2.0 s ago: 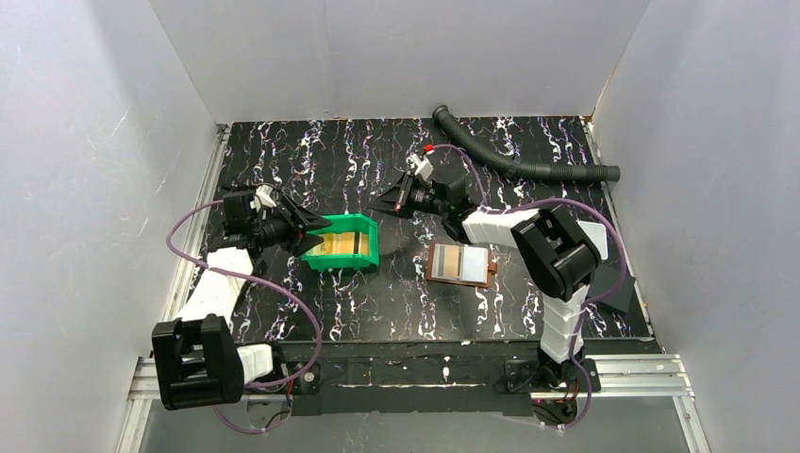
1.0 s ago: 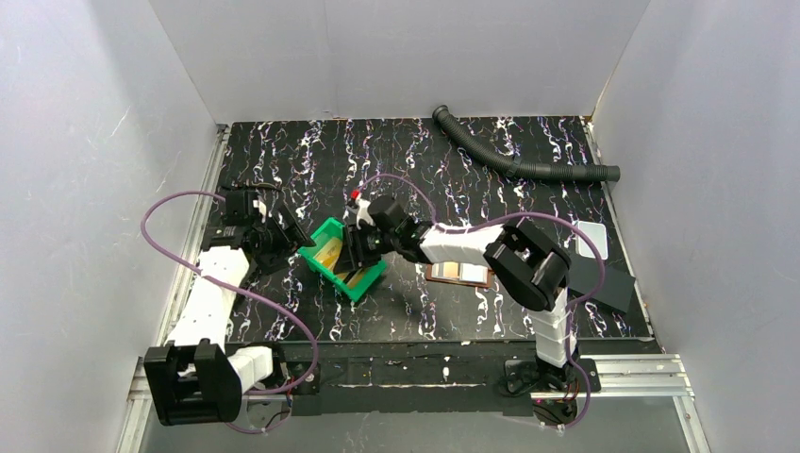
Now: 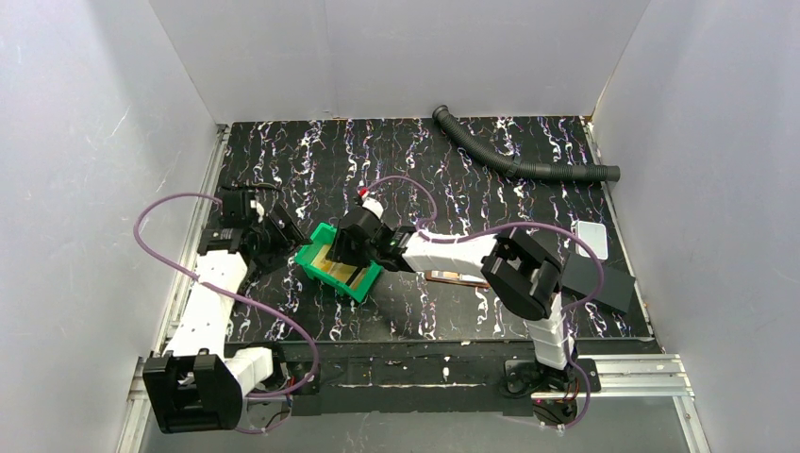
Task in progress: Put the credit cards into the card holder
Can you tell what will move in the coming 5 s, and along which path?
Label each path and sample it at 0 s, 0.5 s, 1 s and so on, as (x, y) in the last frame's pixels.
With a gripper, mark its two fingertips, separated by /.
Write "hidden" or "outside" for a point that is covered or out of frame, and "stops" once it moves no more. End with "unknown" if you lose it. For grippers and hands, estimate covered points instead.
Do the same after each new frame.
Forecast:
gold credit card: (341, 265) (341, 264) (341, 262) (342, 261) (343, 261) (345, 260) (347, 259) (346, 256) (345, 251) stops
robot's left gripper: (288, 261)/(310, 241) (290, 248)/(314, 232) (294, 246)/(318, 229) (301, 243)/(323, 230) (301, 250)/(326, 239) (303, 251)/(328, 240) (307, 257)/(328, 247) (310, 257)/(325, 251) stops
robot's right gripper: (328, 257)/(341, 259) (330, 259)/(340, 261) (318, 254)/(339, 254) (323, 244)/(339, 244) (327, 241)/(338, 242) (340, 252)/(361, 255) (331, 249)/(348, 251) (331, 249)/(340, 250) (325, 242)/(329, 243) stops

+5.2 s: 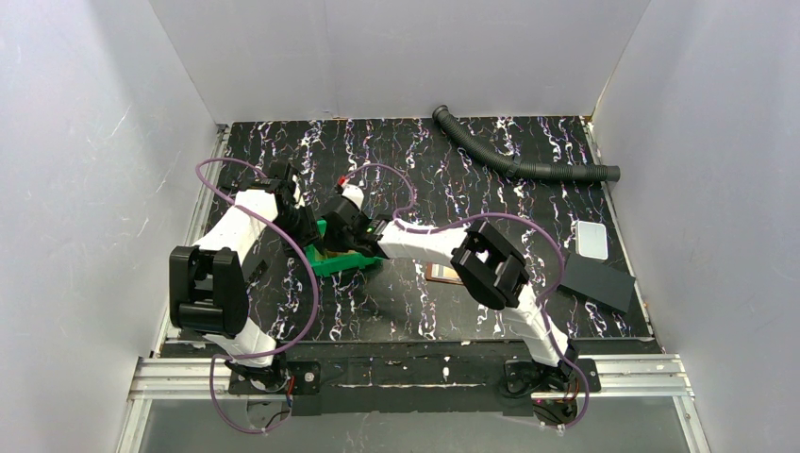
robot's left gripper: (308, 259)/(322, 253) (306, 255)/(327, 246) (307, 255)/(326, 246) (309, 255)/(321, 249) (306, 256)/(316, 251) (304, 255)/(312, 250) (308, 256)/(316, 252) (308, 258)/(315, 254) (307, 258)/(317, 253) (307, 260)/(317, 255) (303, 249)/(306, 248)
robot's right gripper: (325, 243)/(325, 243) (332, 238)/(335, 239) (327, 241)/(332, 242) (325, 241)/(333, 242) (327, 241)/(336, 241) (327, 239)/(335, 238) (328, 245)/(334, 244) (324, 245)/(327, 245) (327, 243)/(337, 243) (338, 233)/(353, 229) (370, 233)/(392, 229)

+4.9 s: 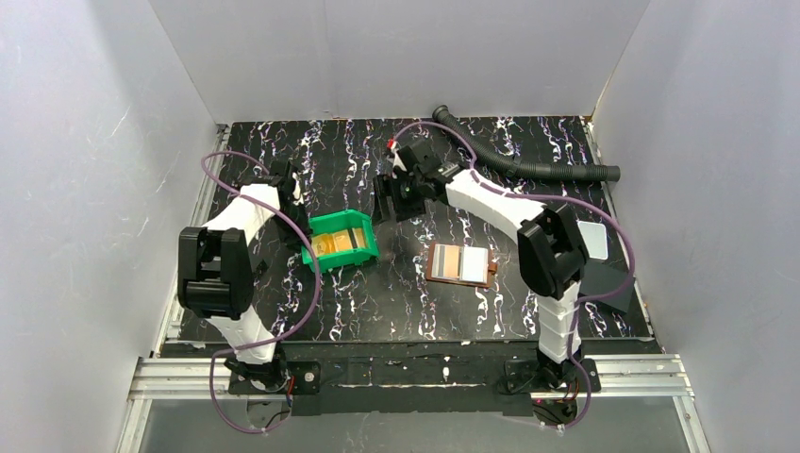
robot's right gripper: (373, 223)/(395, 220) (360, 246)/(378, 242) (335, 249)/(354, 241) (331, 240)/(356, 232) (330, 249)/(358, 238) (330, 245)/(359, 234) (329, 239)/(359, 232) (331, 236)/(351, 231) (344, 231)/(349, 230) (354, 236)/(354, 236) (343, 226)/(343, 226)

